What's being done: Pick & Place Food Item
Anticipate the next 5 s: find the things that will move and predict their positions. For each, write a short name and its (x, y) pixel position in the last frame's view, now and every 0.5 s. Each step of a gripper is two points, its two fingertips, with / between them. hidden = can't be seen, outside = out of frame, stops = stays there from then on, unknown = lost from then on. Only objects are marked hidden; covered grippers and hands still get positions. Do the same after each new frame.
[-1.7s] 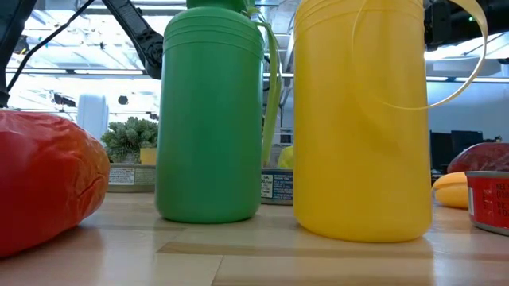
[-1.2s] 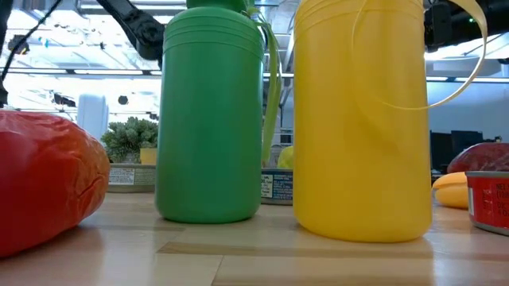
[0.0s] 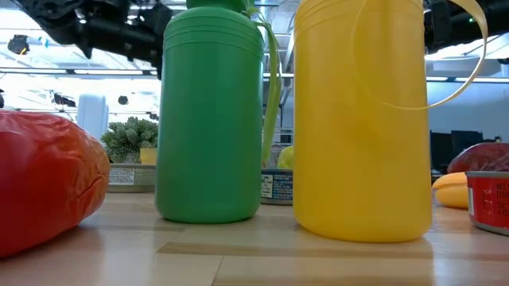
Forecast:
robot's left gripper: (208, 61)/(208, 61) (187, 58)/(187, 58) (186, 62)/(186, 62) (186, 62)/(186, 62) (186, 62)/(186, 62) (187, 53)/(187, 53) (185, 57)/(185, 57) stops
robot's right gripper: (372, 40)/(372, 42) (369, 42)/(370, 45) (360, 22)/(361, 24) (356, 33)/(358, 34) (358, 34)/(360, 35) (368, 22)/(372, 22) (363, 39)/(367, 39) (362, 45)/(366, 45) (362, 38)/(366, 38) (337, 46)/(340, 47) (311, 73)/(313, 73)

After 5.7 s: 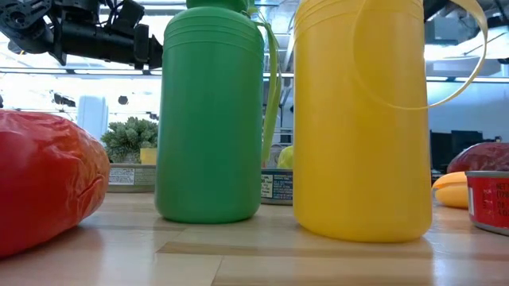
robot's right gripper: (288, 103)/(288, 103) (280, 121)/(280, 121) (276, 128)/(276, 128) (273, 133)/(273, 133) (273, 138)/(273, 138) (272, 138)/(272, 138) (269, 140)/(269, 140) (264, 141)/(264, 141) (261, 139)/(261, 139) (265, 144)/(265, 144) (264, 142)/(264, 142)

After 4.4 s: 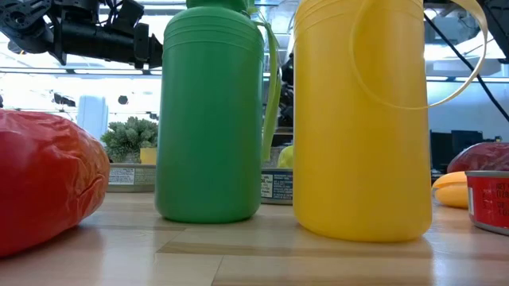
robot's right gripper: (264, 143)/(264, 143) (265, 142)/(265, 142) (258, 133)/(258, 133) (266, 134)/(266, 134) (271, 148)/(271, 148) (278, 155)/(278, 155) (258, 130)/(258, 130) (250, 125)/(250, 125) (252, 126)/(252, 126) (254, 127)/(254, 127) (256, 135)/(256, 135)

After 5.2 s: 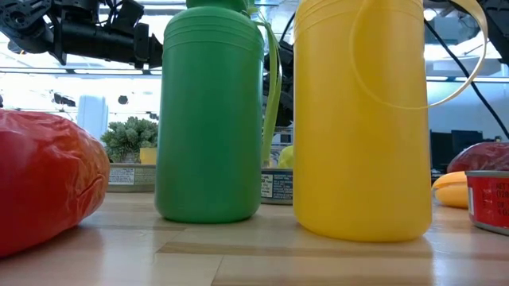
clear plastic container: (342, 157) (342, 157) (342, 157) (342, 157) (342, 157) (342, 157) (342, 157) (345, 157) (355, 159) stops
robot's right gripper: (258, 137)/(258, 137) (263, 139)/(263, 139) (275, 145)/(275, 145) (274, 141)/(274, 141) (264, 127)/(264, 127) (248, 127)/(248, 127) (257, 132)/(257, 132) (260, 157)/(260, 157) (255, 123)/(255, 123) (292, 107)/(292, 107) (327, 120)/(327, 120)

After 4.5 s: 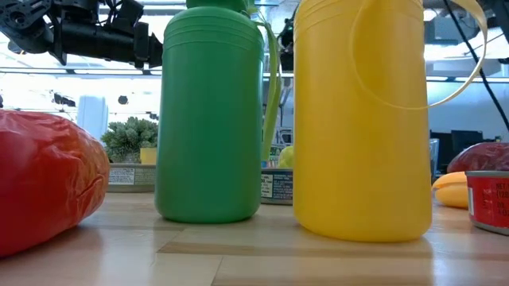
clear plastic container: (355, 159) (355, 159) (355, 159) (351, 158) (344, 157) stops
robot's right gripper: (292, 107)/(292, 107) (327, 120)/(327, 120) (326, 145)/(326, 145) (312, 142)/(312, 142) (316, 132)/(316, 132) (330, 91)/(330, 91) (336, 88)/(336, 88) (344, 79)/(344, 79) (343, 74)/(343, 74) (342, 71)/(342, 71) (342, 67)/(342, 67)

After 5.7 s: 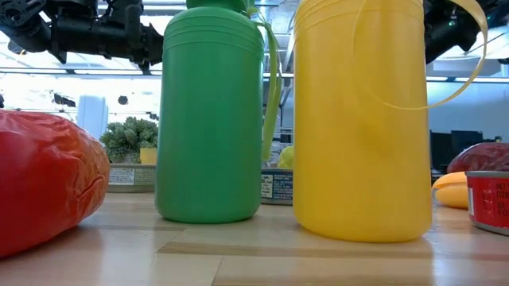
robot's left gripper: (187, 49)/(187, 49) (187, 52)/(187, 52) (187, 52)/(187, 52) (187, 52)/(187, 52) (187, 52)/(187, 52) (187, 52)/(187, 52) (187, 52)/(187, 52) (187, 52)/(187, 52) (187, 52)/(187, 52) (186, 63)/(186, 63) (186, 64)/(186, 64)
robot's right gripper: (349, 90)/(349, 90) (370, 89)/(370, 89) (379, 95)/(379, 95) (383, 98)/(383, 98) (386, 98)/(386, 98) (399, 83)/(399, 83) (415, 80)/(410, 85) (447, 70)/(422, 89) (492, 85)/(447, 106) (492, 94)/(441, 114) (482, 97)/(437, 114)

